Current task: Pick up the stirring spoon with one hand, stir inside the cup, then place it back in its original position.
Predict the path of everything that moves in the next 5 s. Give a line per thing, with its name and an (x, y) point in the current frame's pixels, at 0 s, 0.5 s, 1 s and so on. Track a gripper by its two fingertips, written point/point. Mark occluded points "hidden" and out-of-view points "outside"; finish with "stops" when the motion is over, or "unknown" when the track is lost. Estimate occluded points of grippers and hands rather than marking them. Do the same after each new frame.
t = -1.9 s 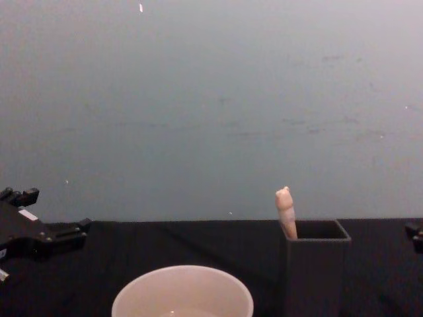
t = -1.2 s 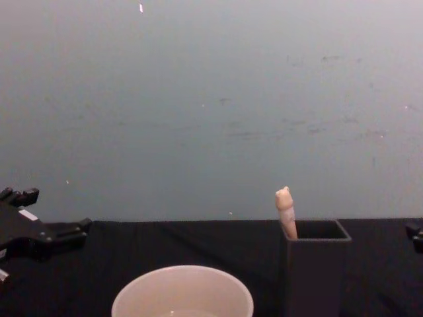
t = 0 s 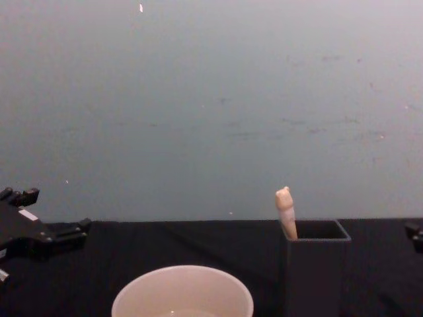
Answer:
spoon with beige handle: (295, 254) (295, 254) (295, 254) (295, 254) (295, 254) (295, 254) (295, 254) (295, 254) (295, 254) (295, 254) (297, 245)
robot's right gripper: (413, 229)/outside (413, 229)/outside (413, 229)/outside (394, 209)/outside (340, 195)/(383, 170) (282, 215)/(324, 189) (258, 216)/(301, 192) (255, 218)/(299, 196) (255, 219)/(299, 198) (261, 216)/(291, 201) (273, 211)/(284, 205)

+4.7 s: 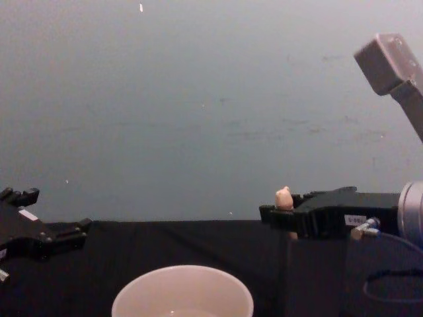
spoon with beige handle: (295, 254) (298, 238) (301, 222) (308, 174) (285, 149) (239, 156) (210, 214) (194, 256) (195, 267) (203, 265) (212, 272)
robot's right gripper: (266, 213)/(287, 203) (274, 210)/(283, 206) (278, 191)/(287, 187) (294, 118)/(303, 116) (286, 61)/(296, 60) (230, 90)/(240, 89) (198, 156)/(209, 154) (180, 206)/(191, 202) (171, 217)/(182, 212) (187, 212)/(198, 207) (200, 217)/(211, 211)

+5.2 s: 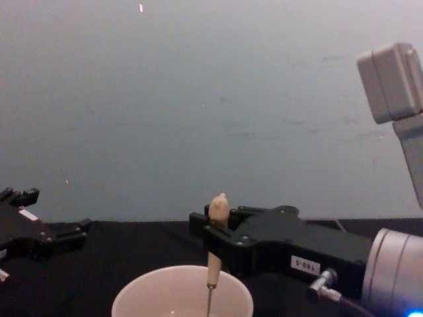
spoon with beige handle: (213, 278) (199, 271) (184, 264) (199, 254) (217, 268) (201, 285) (194, 273) (187, 261) (192, 267) (200, 279) (189, 278)
robot's right gripper: (197, 220)/(208, 214) (173, 223)/(185, 216) (163, 210)/(175, 204) (184, 200)/(195, 196) (202, 211)/(213, 206) (185, 224)/(196, 219) (157, 218)/(169, 213) (163, 208)/(174, 203) (192, 205)/(203, 201) (197, 222)/(207, 217) (167, 219)/(179, 214)

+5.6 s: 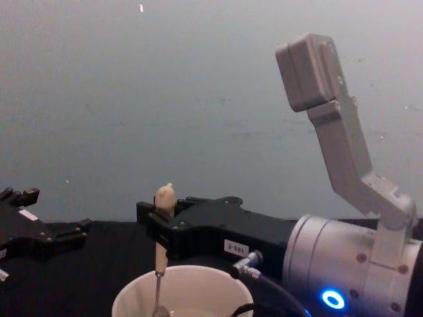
spoon with beige handle: (161, 266) (180, 252) (194, 255) (202, 216) (247, 191) (292, 166) (326, 155) (317, 200) (311, 243) (311, 249) (303, 256)
robot's right gripper: (146, 209)/(157, 205) (166, 199)/(177, 196) (180, 201)/(191, 197) (192, 157)/(203, 154) (251, 58)/(262, 58) (312, 60)/(323, 60) (322, 97)/(332, 96) (307, 146)/(317, 144) (296, 195)/(307, 192) (296, 197)/(306, 194) (284, 199)/(314, 189)

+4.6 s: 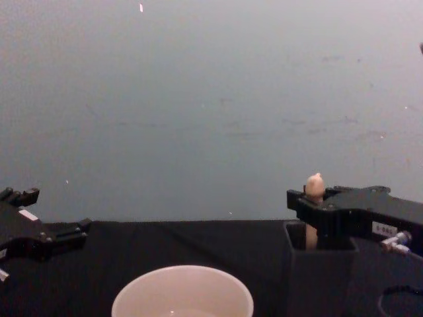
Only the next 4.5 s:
spoon with beige handle: (311, 250) (302, 255) stops
robot's right gripper: (295, 197)/(307, 193) (281, 200)/(317, 188) (274, 201)/(325, 184) (333, 127)/(390, 120) (355, 221)/(409, 205) (354, 227)/(407, 211) stops

